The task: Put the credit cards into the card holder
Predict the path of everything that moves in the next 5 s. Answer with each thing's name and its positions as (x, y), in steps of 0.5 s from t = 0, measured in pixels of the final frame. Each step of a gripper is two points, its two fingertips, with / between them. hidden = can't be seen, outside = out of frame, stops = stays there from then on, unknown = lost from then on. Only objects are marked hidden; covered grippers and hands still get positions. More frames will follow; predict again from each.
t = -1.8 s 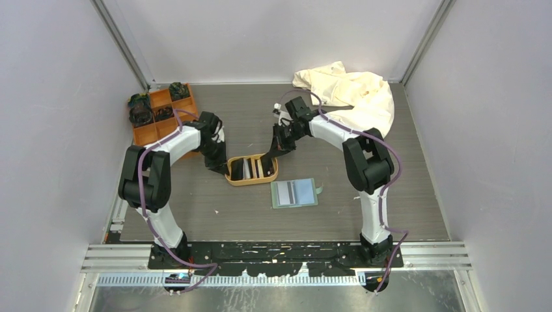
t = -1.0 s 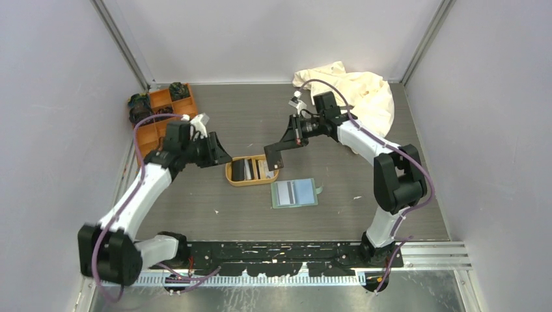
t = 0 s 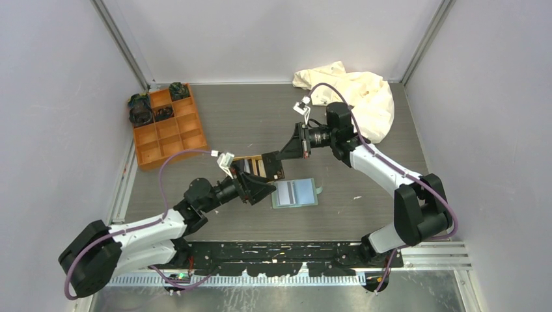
black credit card: (273, 165) (272, 170) (268, 175) (274, 180) (282, 184) (295, 186) (302, 186) (305, 184) (304, 185) (302, 186) (300, 187)
robot's left gripper: (268, 179)/(275, 186) (274, 179)/(274, 179) (269, 184)/(269, 184) (276, 190)/(276, 191) (275, 191)/(277, 193) (260, 194)/(268, 196) (274, 197)/(280, 198) (268, 199)/(277, 199) stops
robot's right gripper: (277, 157)/(277, 157) (275, 162)/(275, 162) (283, 181)/(283, 169) (282, 178)/(282, 172) (282, 176)/(282, 176) (300, 176)/(300, 176) (307, 175)/(307, 175) (308, 179)/(308, 179) (310, 177)/(310, 177) (308, 177)/(308, 177) (306, 179)/(306, 179)

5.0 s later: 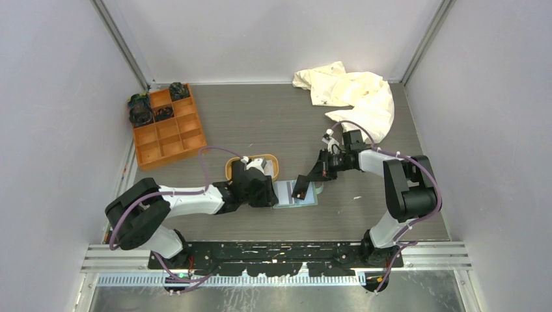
robot's left gripper: (269, 200)/(278, 200) (270, 200)/(278, 199) (270, 199)/(275, 199) (271, 200)/(275, 200) (271, 199)/(275, 199) (272, 197)/(276, 198) (273, 197)/(277, 197) (273, 197)/(277, 197) (275, 196)/(279, 196) (276, 196)/(280, 196) (279, 190)/(285, 190)
robot's right gripper: (306, 180)/(306, 180) (303, 183)/(303, 183) (304, 183)/(304, 183) (301, 181)/(301, 181) (301, 185)/(301, 185) (301, 186)/(301, 186) stops

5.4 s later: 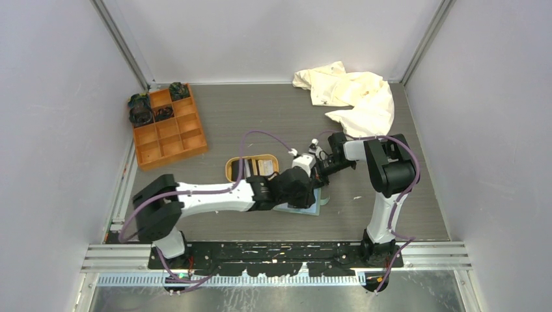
robot's left gripper: (308, 197)/(314, 199) (306, 200)/(312, 202) (305, 198)/(314, 201) (300, 195)/(309, 198) (309, 202)/(314, 203) (305, 199)/(311, 202) (300, 197)/(309, 201) (293, 194)/(302, 198) (264, 198)/(275, 200) (267, 197)/(273, 197) (273, 198)/(279, 198)
robot's right gripper: (299, 189)/(300, 190) (299, 189)/(300, 190) (299, 189)/(301, 190) (299, 187)/(303, 189) (300, 187)/(303, 189) (299, 188)/(303, 189) (299, 186)/(305, 188) (303, 179)/(308, 180) (307, 192)/(308, 188) (299, 196)/(298, 195) (296, 193)/(296, 192)

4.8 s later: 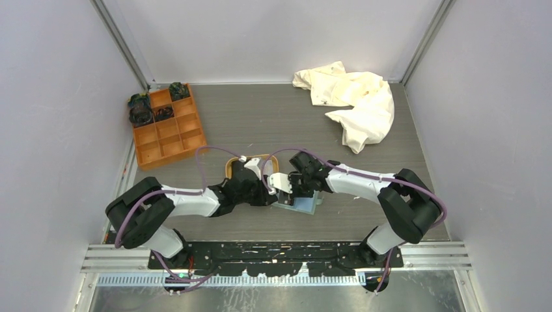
black credit card: (287, 196) (286, 194) (286, 192) (287, 192) (291, 193) (295, 193) (299, 193) stops
green card holder: (294, 197) (295, 195) (295, 195) (296, 195) (300, 195) (305, 196) (309, 195) stops
robot's left gripper: (271, 198)/(277, 198) (272, 198)/(279, 198) (263, 197)/(275, 197) (266, 201)/(276, 200) (274, 197)/(284, 195) (283, 198)/(288, 197) (292, 196)/(295, 195) (292, 196)/(292, 196) (288, 196)/(289, 196) (280, 200)/(287, 200) (287, 199)/(297, 197)
robot's right gripper: (296, 194)/(296, 193) (295, 194)/(295, 192) (298, 191)/(299, 187) (298, 194)/(299, 191) (302, 197)/(303, 194) (304, 200)/(305, 197) (306, 201)/(308, 198) (307, 201)/(308, 198) (306, 191)/(308, 187) (323, 183)/(326, 179) (326, 190)/(329, 188)

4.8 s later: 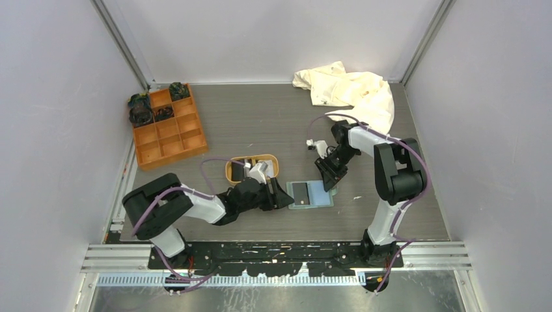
robot's left gripper: (282, 201)/(293, 200) (292, 197)/(300, 196) (306, 197)/(313, 197) (316, 195)/(322, 195) (316, 196)/(319, 196) (311, 195)/(314, 195) (305, 191)/(309, 192) stops
robot's right gripper: (326, 190)/(329, 187) (326, 191)/(330, 188) (324, 192)/(327, 190) (322, 186)/(325, 183) (322, 182)/(324, 181) (320, 193)/(322, 191) (319, 191)/(321, 189) (325, 183)/(329, 175) (329, 189)/(333, 184) (328, 185)/(330, 184) (330, 181)/(330, 181)

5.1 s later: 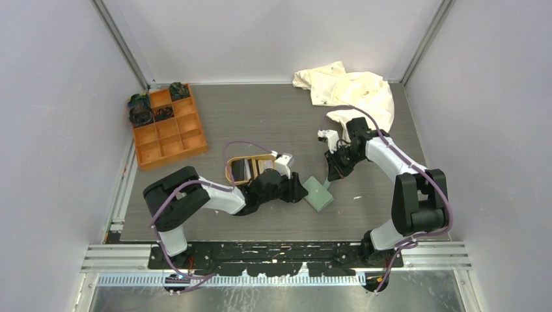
robot's right gripper: (330, 179)/(330, 179) (327, 180)/(327, 180) (324, 182)/(324, 182) (322, 186)/(322, 186) (323, 193)/(323, 193) stops

